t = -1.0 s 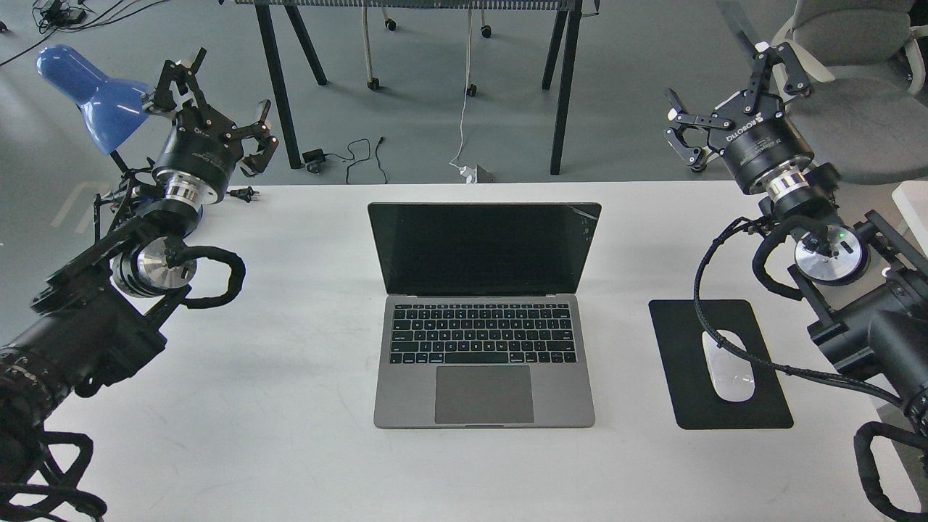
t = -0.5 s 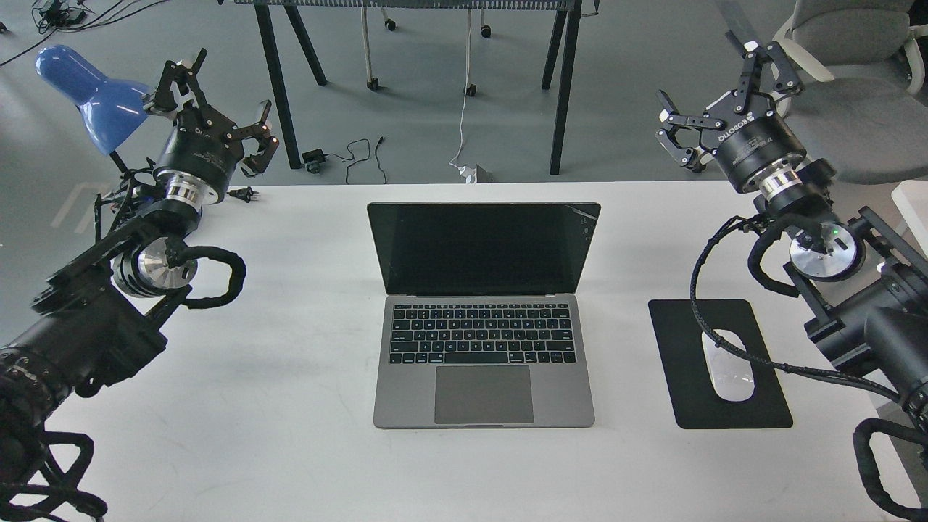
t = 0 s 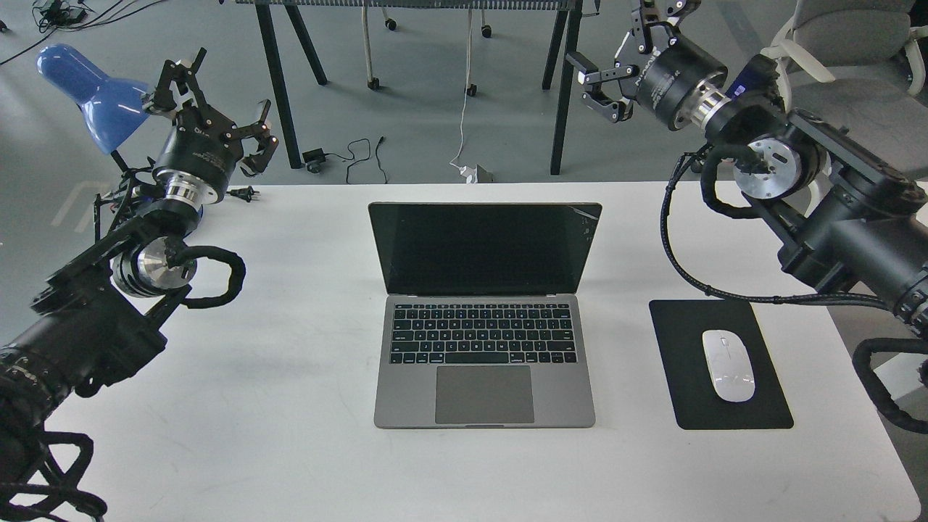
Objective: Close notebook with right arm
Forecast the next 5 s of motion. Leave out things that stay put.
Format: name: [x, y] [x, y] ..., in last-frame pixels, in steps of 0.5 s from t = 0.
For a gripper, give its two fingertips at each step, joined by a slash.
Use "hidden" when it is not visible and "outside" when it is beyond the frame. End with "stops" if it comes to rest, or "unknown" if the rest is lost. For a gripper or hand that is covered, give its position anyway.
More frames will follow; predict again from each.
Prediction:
grey laptop: [484, 315] [484, 315] [484, 315] [484, 315] [484, 318] [484, 333] [484, 357] stops
robot's right gripper: outside/[574, 50] [555, 37]/[547, 103] [531, 87]/[540, 145] [517, 104]/[533, 158] [504, 122]/[523, 174] [473, 166]/[497, 216] [456, 227]/[484, 274] [460, 289]/[492, 332] [479, 336]/[509, 380] [494, 345]/[522, 390] [487, 300]/[510, 348]

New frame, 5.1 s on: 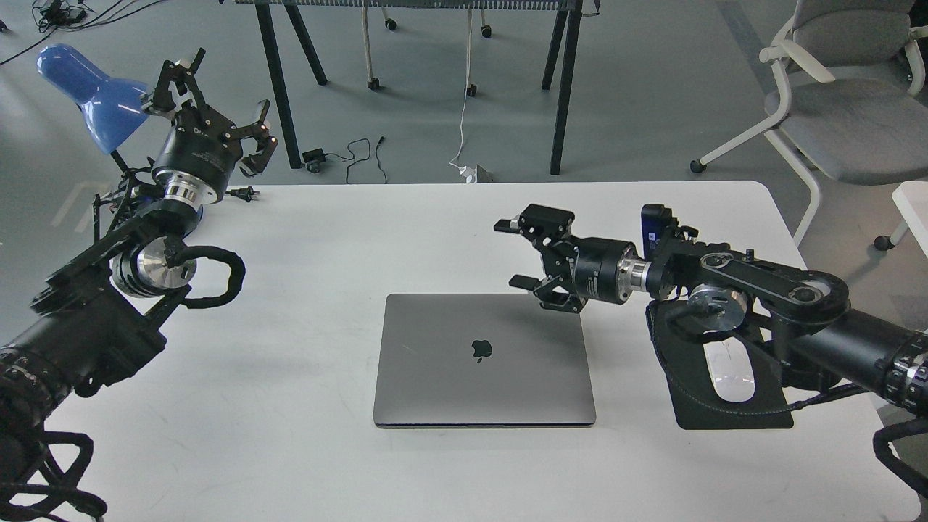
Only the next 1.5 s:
robot's right gripper: [493, 246]/[508, 298] [631, 0]/[590, 71] outside/[654, 47] [726, 37]/[656, 86]

